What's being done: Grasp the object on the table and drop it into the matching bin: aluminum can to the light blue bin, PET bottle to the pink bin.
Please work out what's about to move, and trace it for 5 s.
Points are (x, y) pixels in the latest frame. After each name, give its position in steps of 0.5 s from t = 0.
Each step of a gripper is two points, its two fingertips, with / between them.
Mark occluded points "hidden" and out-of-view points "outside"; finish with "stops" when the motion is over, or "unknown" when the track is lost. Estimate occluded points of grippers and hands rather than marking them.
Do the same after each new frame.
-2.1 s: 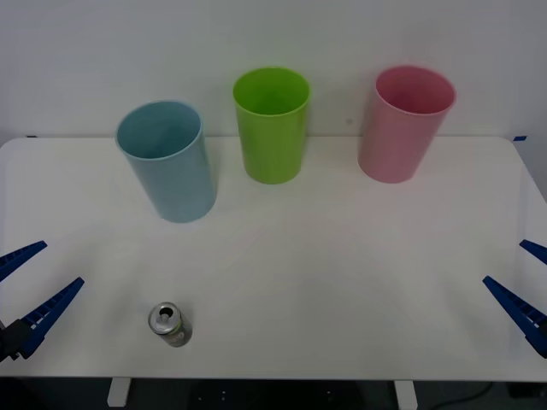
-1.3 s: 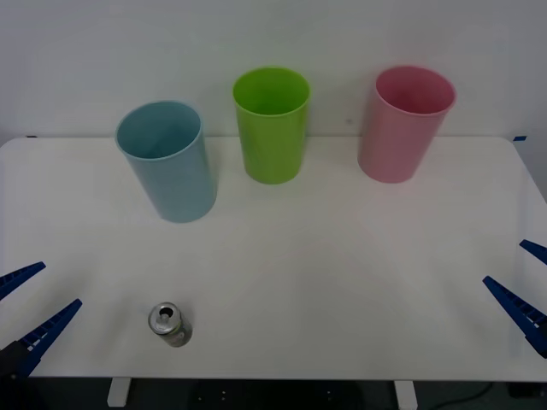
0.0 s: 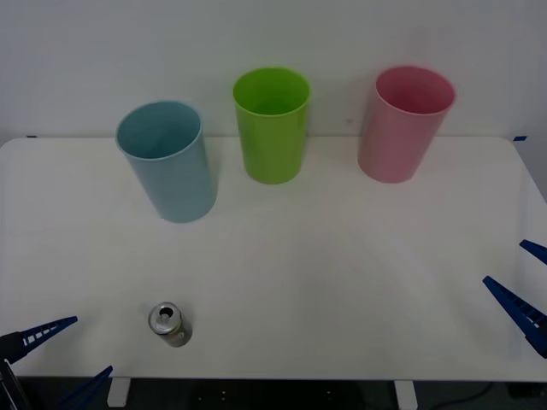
aluminum soda can: (170, 325) (170, 325) (170, 325) (170, 325) (170, 325) (170, 325) (170, 325) (168, 324) (159, 311) (151, 295) (142, 262)
robot's left gripper: (105, 364)/(72, 320) (128, 362)/(96, 318) (149, 356)/(119, 314) (170, 349)/(140, 307) (184, 346)/(155, 304) (198, 341)/(168, 299) (196, 337)/(172, 303) (183, 321)/(181, 318) (178, 313)/(176, 311) (164, 287)/(161, 285) (157, 253)/(155, 251)

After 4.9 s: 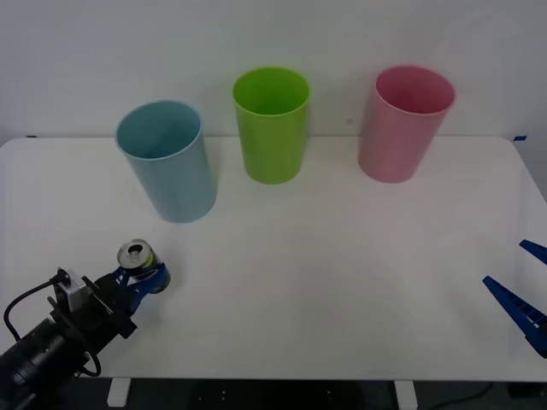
aluminum soda can: (144, 266) (130, 232) (117, 197) (100, 160) (82, 124) (86, 105) (113, 98) (132, 90) (138, 88) (174, 158) hidden
robot's left gripper: (157, 257)/(155, 255) (150, 223)/(147, 221) (136, 188)/(133, 187) (115, 149)/(112, 148) (97, 114)/(94, 113) (98, 95)/(95, 94) (126, 91)/(123, 90) (144, 83)/(141, 82) (152, 84)/(143, 81) (171, 87)/(124, 75) (164, 87)/(118, 76)

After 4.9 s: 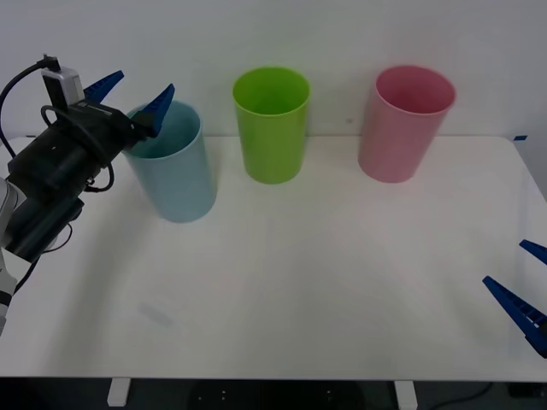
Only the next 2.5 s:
robot's left gripper: (166, 87)/(120, 75) (147, 99)/(102, 86) (119, 139)/(77, 119) (89, 192)/(47, 162) (66, 236)/(21, 201) (59, 263)/(14, 227)

